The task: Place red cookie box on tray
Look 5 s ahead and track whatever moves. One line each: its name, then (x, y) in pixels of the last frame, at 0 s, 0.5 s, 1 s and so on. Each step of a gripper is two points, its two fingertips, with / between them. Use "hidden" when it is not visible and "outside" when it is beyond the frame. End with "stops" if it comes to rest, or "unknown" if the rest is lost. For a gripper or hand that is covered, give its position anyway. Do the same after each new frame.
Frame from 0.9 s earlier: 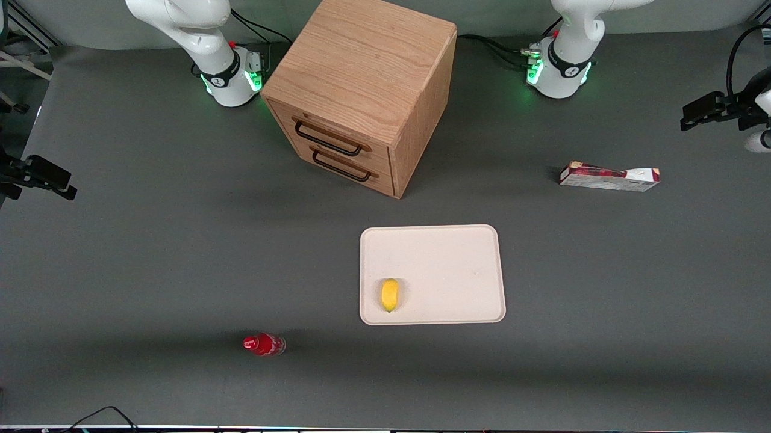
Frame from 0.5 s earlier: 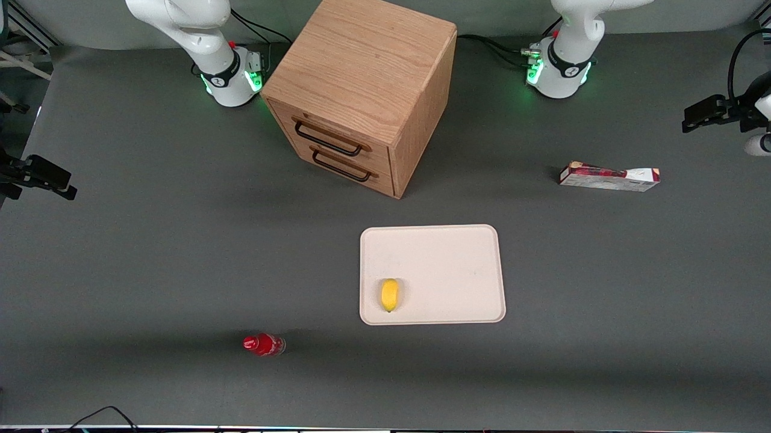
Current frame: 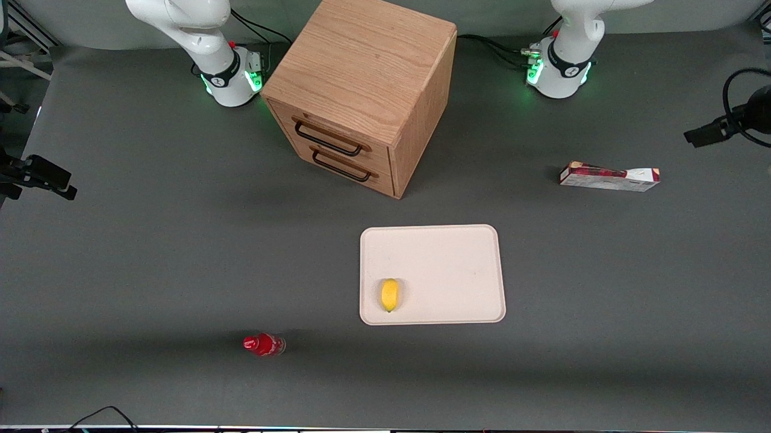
red cookie box: (610, 178) (610, 178) (610, 178) (610, 178) (621, 181) (631, 197) (590, 227) (514, 246) (488, 265) (488, 271) (488, 272)
gripper: (687, 137)/(732, 114) (647, 177)/(672, 145) (615, 189)/(634, 162) (609, 188)/(622, 170) (621, 183)/(622, 182) (642, 200)/(643, 198) (595, 236)/(597, 235) (509, 253)/(510, 252) (490, 275)/(492, 274) (488, 275)/(511, 268) (548, 258)/(587, 244)

